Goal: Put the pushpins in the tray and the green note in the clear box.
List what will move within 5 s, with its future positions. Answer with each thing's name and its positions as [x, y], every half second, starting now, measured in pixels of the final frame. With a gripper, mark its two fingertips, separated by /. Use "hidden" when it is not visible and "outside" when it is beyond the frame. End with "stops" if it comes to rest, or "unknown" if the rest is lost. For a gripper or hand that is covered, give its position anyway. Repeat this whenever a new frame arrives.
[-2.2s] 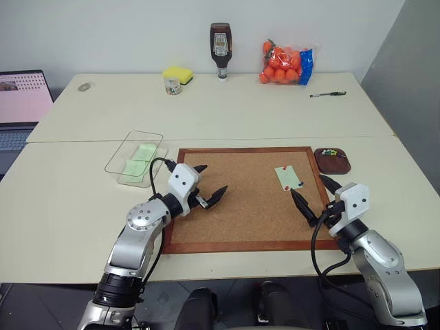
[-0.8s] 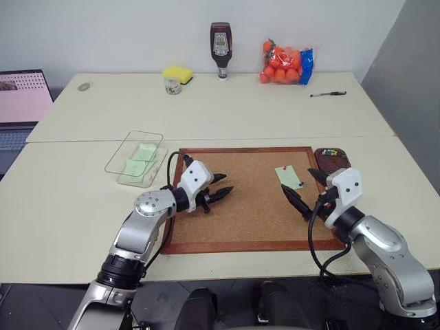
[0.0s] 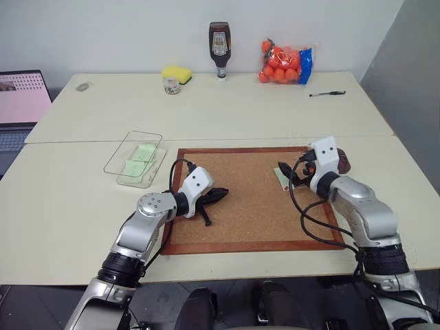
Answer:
right gripper: [278, 162]/[301, 156] [278, 163]/[294, 159] [281, 163]/[288, 161] [282, 157]/[285, 155] [308, 155]/[311, 153] [332, 156]/[336, 154] [330, 161]/[336, 158] [320, 173]/[337, 168] [312, 177]/[323, 174] [304, 181]/[308, 179] [303, 179]/[305, 177]

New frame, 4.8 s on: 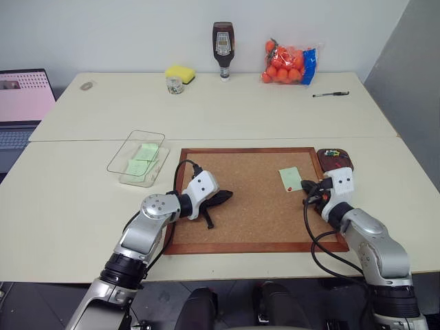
green paper note: [291, 179] [291, 179] [291, 179] [291, 179] [291, 179] [291, 179] [291, 179] [291, 179] [291, 179] [296, 165] [293, 160]
left gripper: [233, 192]/[233, 194] [233, 192]/[233, 194] [233, 192]/[233, 194] [233, 192]/[233, 194] [233, 192]/[233, 194] [234, 192]/[234, 194] [234, 192]/[234, 194] [234, 192]/[234, 194] [234, 192]/[234, 194] [234, 192]/[234, 194] [238, 184]/[239, 189]
right gripper: [301, 183]/[303, 181] [306, 173]/[308, 171] [337, 159]/[340, 157] [332, 162]/[335, 159] [333, 160]/[342, 156] [318, 169]/[329, 164] [280, 193]/[291, 186] [283, 190]/[294, 182] [287, 188]/[289, 186] [293, 170]/[296, 168] [292, 163]/[294, 161]

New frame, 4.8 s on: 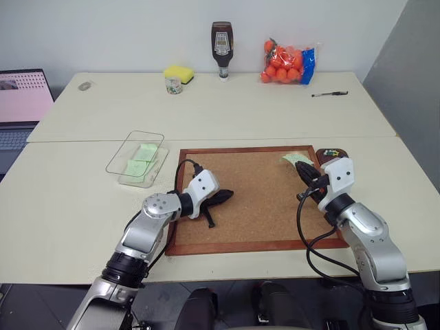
green paper note: [298, 161] [287, 159] [276, 156] [266, 155] hidden hidden hidden hidden [256, 149] [250, 145] [198, 128]
left gripper: [234, 191]/[234, 193] [246, 172]/[247, 183] [257, 154]/[259, 174] [269, 138]/[269, 164] [270, 147]/[269, 164] [270, 156]/[270, 165] [269, 164]/[269, 166] [263, 157]/[264, 160] [258, 151]/[259, 154] [252, 147]/[253, 150] [200, 132]/[202, 133]
right gripper: [296, 164]/[298, 162] [286, 162]/[289, 159] [276, 160]/[279, 157] [267, 158]/[269, 155] [269, 154]/[271, 151] [271, 150]/[273, 148] [278, 145]/[280, 142] [307, 150]/[309, 147] [336, 155]/[339, 153] [330, 149]/[342, 144] [279, 162]/[291, 150]

